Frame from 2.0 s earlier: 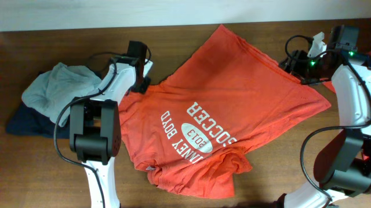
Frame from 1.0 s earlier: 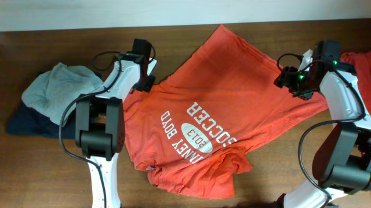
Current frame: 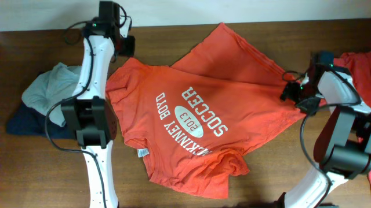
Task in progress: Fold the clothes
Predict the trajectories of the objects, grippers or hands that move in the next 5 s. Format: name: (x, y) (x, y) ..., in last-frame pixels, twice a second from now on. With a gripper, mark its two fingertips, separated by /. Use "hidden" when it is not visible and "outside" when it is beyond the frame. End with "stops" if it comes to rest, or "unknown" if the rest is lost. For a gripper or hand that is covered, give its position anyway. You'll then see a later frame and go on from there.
orange soccer T-shirt: (207, 110) (217, 111) (227, 113) (232, 114) (232, 112) (216, 101) (205, 95) stops
robot's left gripper: (120, 50)/(133, 51) (140, 62)/(148, 63) (153, 73)/(160, 74) (170, 85)/(170, 85) (167, 86)/(167, 86) (152, 57)/(152, 57) (140, 53)/(155, 55) (169, 66)/(178, 68) (175, 146)/(184, 150) (173, 158)/(186, 163) (163, 169)/(182, 174)
robot's right gripper: (283, 102)/(301, 113) (305, 118)/(306, 118) (326, 132)/(337, 146) (330, 90)/(340, 107) (303, 83)/(317, 96) (294, 82)/(310, 93) (275, 81)/(294, 90) (277, 87)/(297, 98) (283, 85)/(303, 98) stops

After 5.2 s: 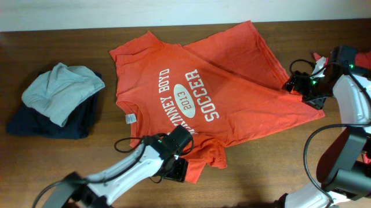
orange soccer T-shirt: (205, 95) (203, 99) (201, 103) (199, 104) (200, 105) (207, 108) (207, 107) (206, 107) (205, 106) (203, 106) (201, 106)
robot's left gripper: (163, 172)/(181, 175) (169, 170)/(172, 170) (144, 185)/(144, 185) (135, 182)/(135, 182) (135, 182)/(135, 182) (134, 183)/(134, 183) (160, 109)/(174, 110) (162, 96)/(167, 98) (148, 85)/(152, 86) (144, 85)/(148, 85) (143, 85)/(147, 85)
robot's right gripper: (283, 88)/(302, 100) (282, 88)/(302, 100) (284, 100)/(304, 112) (278, 89)/(291, 96) (266, 85)/(269, 85) (295, 82)/(298, 84) (271, 76)/(275, 78) (263, 78)/(270, 81) (272, 80)/(276, 81) (275, 74)/(278, 74) (268, 80)/(270, 80)

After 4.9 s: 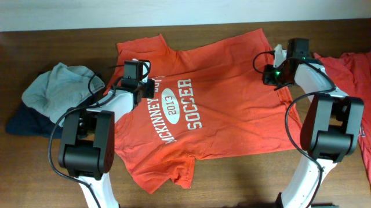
robot's left gripper: (143, 85)/(147, 85) (143, 85)/(147, 85) (143, 85)/(147, 86) (143, 85)/(147, 86) (143, 85)/(147, 86) (143, 85)/(147, 86) (143, 85)/(147, 86) (143, 85)/(147, 86) (142, 86)/(149, 86) (128, 88)/(148, 90) (116, 114)/(136, 114)
robot's right gripper: (264, 79)/(266, 79) (287, 84)/(290, 84) (266, 81)/(268, 82) (292, 86)/(294, 86) (280, 83)/(283, 84) (300, 104)/(303, 105) (275, 101)/(281, 103) (291, 114)/(296, 116) (307, 98)/(314, 101) (299, 80)/(310, 88) (294, 76)/(304, 84)

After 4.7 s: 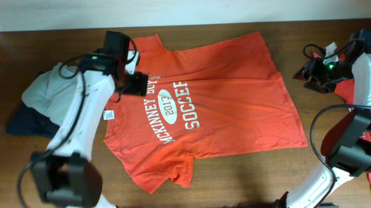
robot's left gripper: (122, 88)/(145, 90) (111, 120)/(132, 119) (111, 167)/(136, 157) (129, 185)/(146, 175) (140, 191)/(157, 185) (158, 186)/(163, 184) (146, 185)/(147, 185) (141, 178)/(143, 178) stops
robot's right gripper: (293, 77)/(303, 85) (300, 73)/(313, 81) (284, 98)/(301, 107) (274, 118)/(290, 129) (275, 117)/(291, 128) (275, 117)/(291, 128) (279, 120)/(296, 131) (286, 128)/(306, 145) (291, 137)/(305, 153) (299, 142)/(306, 151) (301, 148)/(301, 148)

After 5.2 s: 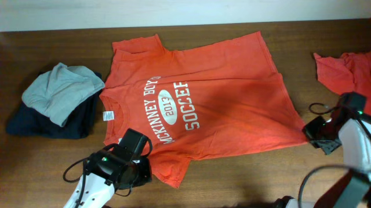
orange soccer T-shirt: (201, 106) (203, 104) (201, 96) (201, 91) stops
robot's left gripper: (142, 177)/(143, 177) (139, 165)/(139, 165) (137, 144)/(137, 144) (129, 121)/(129, 121) (124, 124)/(145, 123) (158, 135)/(160, 137) (159, 136)/(167, 141) (161, 135)/(167, 138) (164, 134)/(164, 134) (160, 115)/(160, 115) (157, 100)/(159, 101)
robot's right gripper: (309, 139)/(309, 140) (323, 128)/(323, 128) (309, 105)/(309, 105) (310, 92)/(311, 93) (298, 92)/(308, 107) (277, 98)/(289, 111) (279, 102)/(292, 115) stops

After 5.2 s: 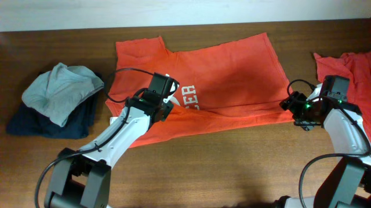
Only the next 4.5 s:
robot's left gripper: (156, 100)/(158, 101) (153, 106)/(159, 109) (156, 114)/(163, 117) (157, 115)/(157, 115) (157, 94)/(160, 96) (153, 111)/(153, 111) (154, 108)/(154, 108) (147, 113)/(147, 113) (145, 110)/(145, 110) (148, 111)/(150, 112)
robot's right gripper: (281, 103)/(294, 117) (280, 104)/(294, 117) (280, 104)/(294, 117) (280, 104)/(294, 117) (280, 104)/(294, 117) (280, 104)/(294, 118) (280, 104)/(294, 118) (245, 101)/(251, 103) (182, 111)/(182, 111) (167, 132)/(167, 132)

